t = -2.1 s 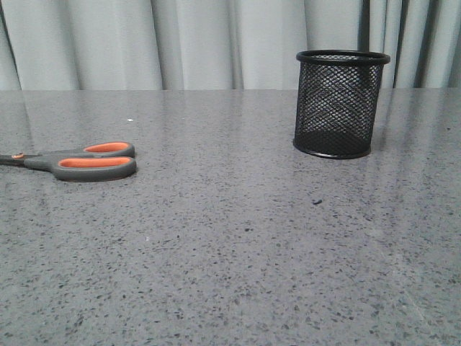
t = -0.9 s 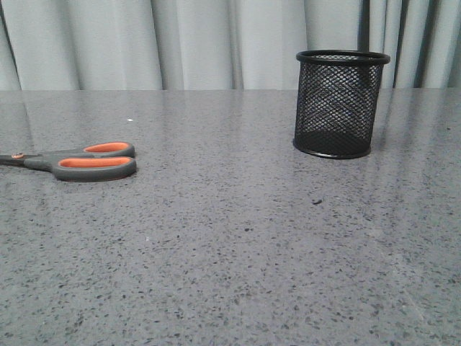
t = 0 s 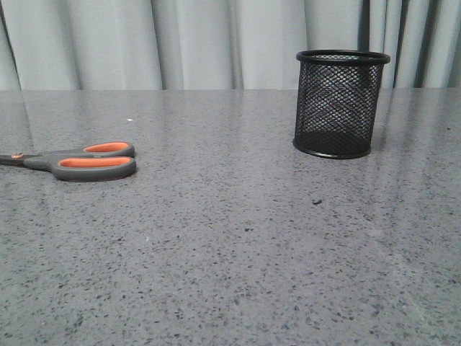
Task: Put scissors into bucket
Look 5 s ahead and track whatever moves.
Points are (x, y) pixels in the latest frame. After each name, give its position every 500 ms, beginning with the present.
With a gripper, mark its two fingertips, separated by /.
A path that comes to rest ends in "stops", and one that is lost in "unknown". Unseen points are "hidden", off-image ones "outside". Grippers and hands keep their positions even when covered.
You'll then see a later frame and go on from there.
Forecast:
grey and orange scissors: (66, 161) (66, 161) (66, 161) (66, 161) (66, 161) (66, 161) (66, 161) (66, 161) (66, 157) (67, 151) hidden
robot's left gripper: outside outside outside outside outside outside (13, 110)/outside (27, 142)/(1, 158) (37, 157)/(13, 173) (32, 159)/(20, 166) outside

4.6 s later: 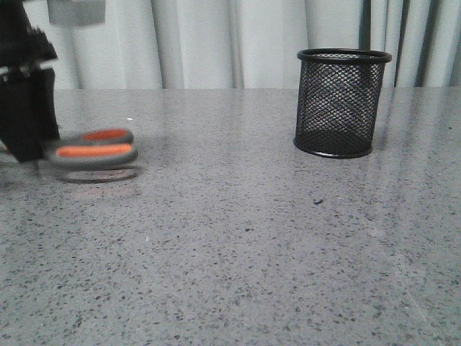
grey and orange scissors: (67, 149) hidden hidden hidden hidden hidden hidden (377, 21) (377, 33) (376, 46) (375, 53)
robot's left gripper: (29, 147)/(18, 155) outside outside outside outside outside outside outside stops

